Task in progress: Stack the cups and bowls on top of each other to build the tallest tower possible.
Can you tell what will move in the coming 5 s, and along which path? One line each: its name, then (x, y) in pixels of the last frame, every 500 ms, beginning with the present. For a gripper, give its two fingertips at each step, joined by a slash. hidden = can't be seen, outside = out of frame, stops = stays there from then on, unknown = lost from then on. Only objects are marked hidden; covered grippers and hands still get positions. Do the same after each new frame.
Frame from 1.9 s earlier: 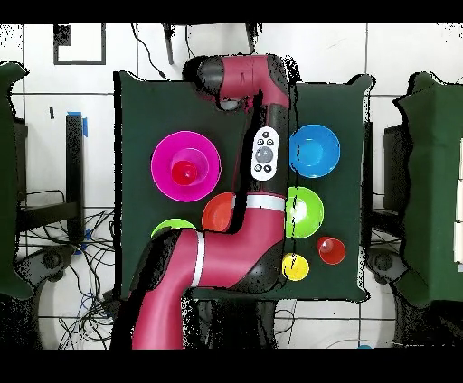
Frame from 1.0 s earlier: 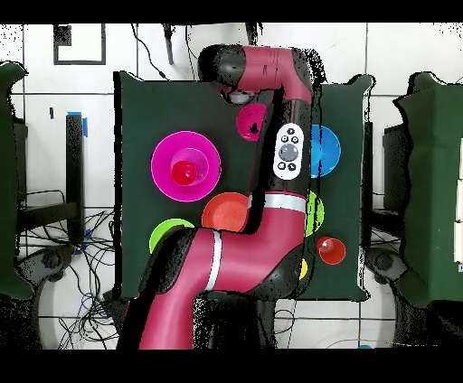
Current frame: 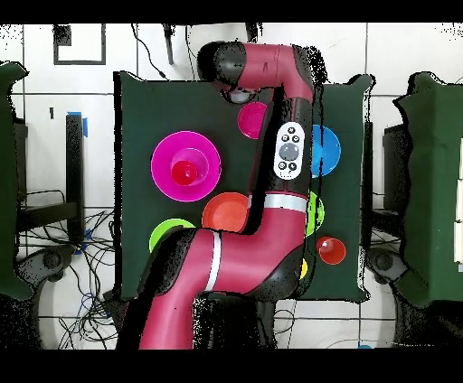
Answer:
gripper: (239, 94)/(253, 91) (238, 104)/(252, 101) (236, 108)/(250, 106) (234, 117)/(247, 115) (234, 121)/(247, 119) (232, 125)/(245, 123) (240, 119)/(241, 119) (241, 119)/(241, 119) (239, 117)/(239, 117) (230, 113)/(230, 113) (233, 106)/(233, 106)

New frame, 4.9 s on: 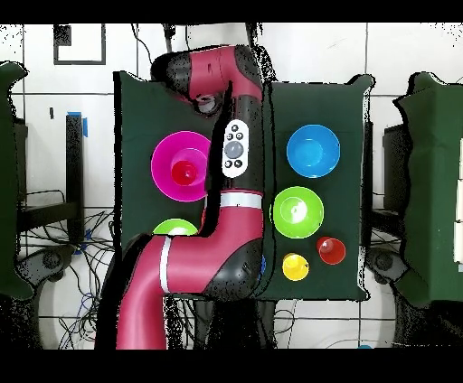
small pink bowl: hidden (247, 93) hidden hidden hidden hidden hidden (216, 137) (208, 138) (201, 140) (201, 143)
gripper: (231, 107)/(231, 107) (236, 96)/(236, 96) (232, 83)/(232, 83) (225, 61)/(225, 61) (232, 61)/(232, 61) (229, 90)/(229, 90) (223, 115)/(223, 115) (211, 136)/(211, 136) (193, 141)/(193, 141) (184, 144)/(184, 144) (187, 147)/(187, 147)

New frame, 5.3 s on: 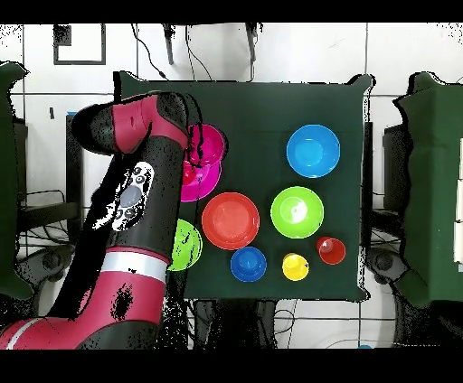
small pink bowl: (203, 145) (203, 148) (200, 152) (193, 152) (194, 157) (196, 166) (195, 172) (190, 176) stops
gripper: (190, 149)/(190, 149) (192, 152)/(192, 152) (189, 158)/(189, 158) (182, 157)/(182, 157) (179, 160)/(179, 160) (183, 170)/(183, 170) (179, 174)/(179, 174) (175, 177)/(175, 177) (175, 176)/(175, 176) (177, 176)/(177, 176) (180, 180)/(180, 180)

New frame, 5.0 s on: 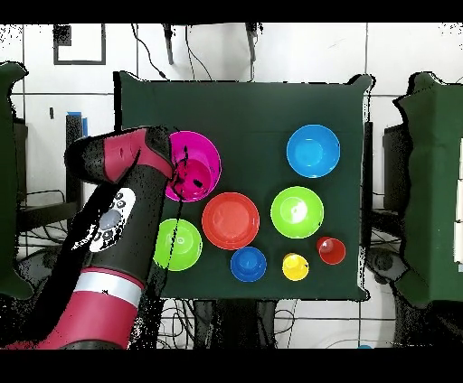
small pink bowl: (191, 179) (191, 180) (191, 178) (190, 177) (189, 177) (187, 176) (184, 175) (183, 171) (183, 173) (184, 178) (184, 178)
gripper: (180, 180)/(180, 180) (180, 180)/(180, 180) (179, 179)/(179, 179) (179, 177)/(179, 177) (179, 179)/(179, 179) (175, 178)/(175, 178) (171, 178)/(173, 178) (166, 178)/(178, 177) (167, 178)/(176, 177) (171, 178)/(171, 178) (171, 178)/(171, 178)

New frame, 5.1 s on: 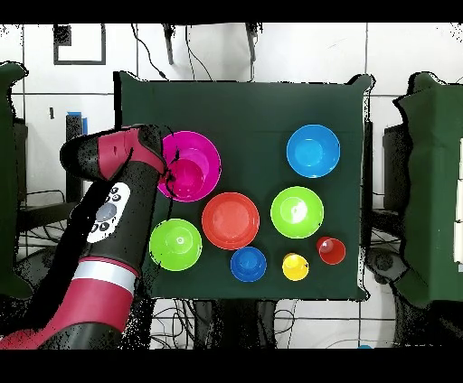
small pink bowl: (184, 178) (185, 177) (186, 175) (187, 172) (188, 173) (189, 173) (193, 171) (191, 173) (189, 175) (192, 172) (196, 169)
gripper: (171, 178)/(171, 178) (172, 177)/(172, 177) (171, 174)/(171, 174) (166, 172)/(178, 172) (167, 171)/(179, 170) (171, 169)/(175, 169) (174, 168)/(174, 168) (174, 169)/(175, 169) (169, 169)/(182, 169) (170, 169)/(182, 168) (177, 166)/(177, 166)

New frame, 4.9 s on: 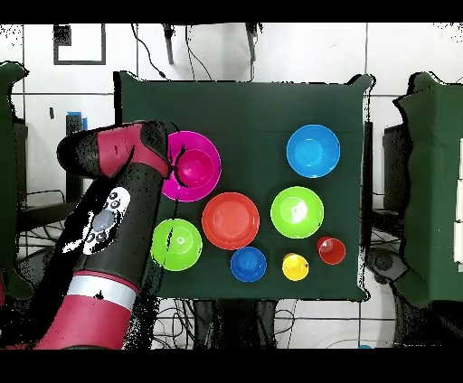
small pink bowl: (195, 169) (198, 168) (207, 169) (215, 169) (215, 166) (214, 163) (214, 157) (213, 146) (208, 143) (204, 146) (203, 150)
gripper: (176, 167)/(176, 167) (180, 167)/(180, 167) (188, 167)/(188, 167) (197, 170)/(197, 170) (196, 164)/(196, 164) (194, 158)/(194, 158) (195, 155)/(195, 155) (192, 144)/(192, 144) (186, 140)/(186, 140) (183, 146)/(183, 146) (183, 152)/(183, 152)

